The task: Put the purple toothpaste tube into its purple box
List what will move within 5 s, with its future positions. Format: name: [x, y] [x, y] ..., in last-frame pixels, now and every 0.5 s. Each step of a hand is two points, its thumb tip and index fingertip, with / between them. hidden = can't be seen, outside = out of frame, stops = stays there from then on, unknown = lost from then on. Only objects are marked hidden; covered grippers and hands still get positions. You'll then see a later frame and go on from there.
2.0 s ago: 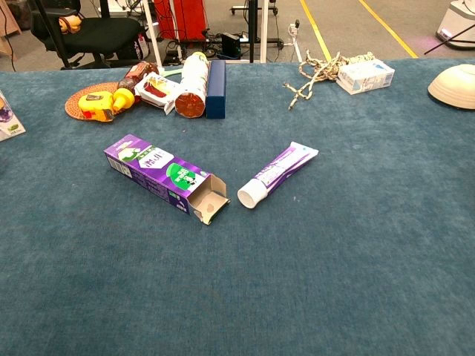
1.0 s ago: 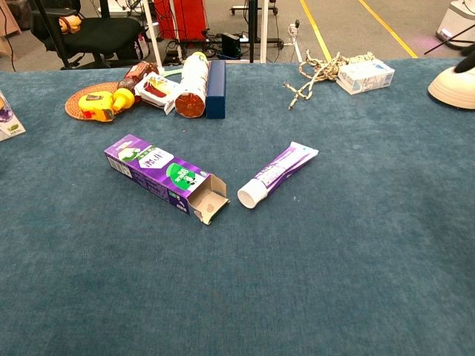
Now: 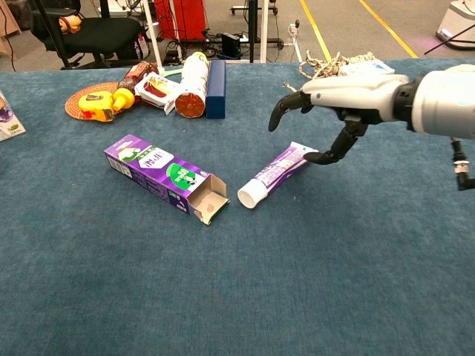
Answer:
purple toothpaste tube: [277, 174] [277, 174] [277, 174] [281, 175] [283, 175] [283, 175] [283, 175] [283, 175] [283, 175] [285, 171] [310, 144]
right robot hand: [305, 156]/[271, 130] [291, 164]/[263, 149] [293, 157]/[274, 156] [312, 152]/[297, 158] [318, 153]/[286, 131] [299, 178]/[266, 128] [271, 183]/[251, 146] [272, 188]/[256, 158] [280, 188]/[266, 163] [282, 180]/[272, 159] [306, 152]/[296, 130]

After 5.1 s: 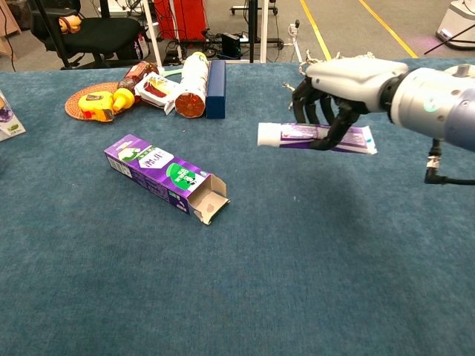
purple toothpaste tube: [316, 138] [353, 127] [375, 122] [389, 120] [398, 117] [395, 117] [378, 112] [357, 103] [347, 106] [344, 109] [346, 110]
purple toothpaste box: [164, 176] [164, 176] [164, 176] [164, 176] [164, 176] [166, 165] [180, 143] [201, 118] [210, 107] [214, 103] [217, 102]
left robot hand: outside [58, 163]/[129, 84] [109, 173]/[180, 114] [136, 181]/[205, 135] [140, 185]/[194, 151] [144, 177]/[182, 147] [160, 157]/[194, 123] [181, 136]/[216, 95] [192, 126]/[225, 84] [198, 124]/[230, 79] [198, 124]/[233, 80]
right robot hand: [312, 145]/[301, 123] [347, 135]/[338, 112] [368, 129]/[360, 106] [382, 126]/[374, 103] [391, 123]/[384, 101] [387, 123]/[380, 100] [370, 120]/[361, 95] [349, 112]/[339, 84] [339, 115]/[329, 86] [338, 118]/[327, 89] [338, 120]/[327, 89]

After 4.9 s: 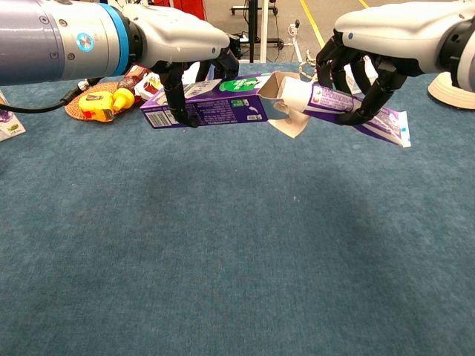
purple toothpaste tube: [344, 110] [353, 111] [361, 117] [359, 116] [354, 114] [343, 115] [340, 111] [334, 88] [338, 72] hidden hidden
purple toothpaste box: [216, 102] [220, 102] [225, 110] [228, 117] [233, 118] [239, 120] [242, 122] [253, 125] [256, 117] [268, 98] [262, 87]
left robot hand: [197, 124]/[232, 79] [201, 123]/[237, 82] [206, 129]/[242, 88] [210, 137]/[246, 96] [216, 139]/[251, 97] [223, 142]/[256, 99] [226, 144]/[259, 101] [237, 152]/[272, 100] [241, 145]/[270, 90] [252, 131]/[281, 70] [248, 121]/[276, 60]
right robot hand: [337, 119]/[326, 88] [343, 121]/[330, 93] [351, 128]/[336, 102] [348, 128]/[333, 102] [342, 128]/[326, 102] [331, 130]/[316, 104] [328, 128]/[312, 103] [324, 108]/[308, 85] [324, 56]/[309, 13] outside outside

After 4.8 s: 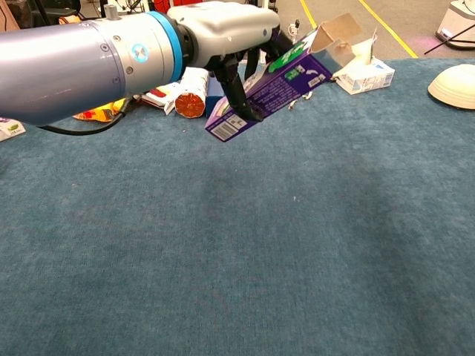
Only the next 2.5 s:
purple toothpaste box: [276, 82] [242, 95] [209, 131] [222, 152] [228, 161] [228, 161]
left robot hand: [261, 119]/[289, 53] [227, 125]/[256, 71] [195, 154]/[226, 110] [203, 163]/[243, 104] [166, 134]/[206, 57] outside

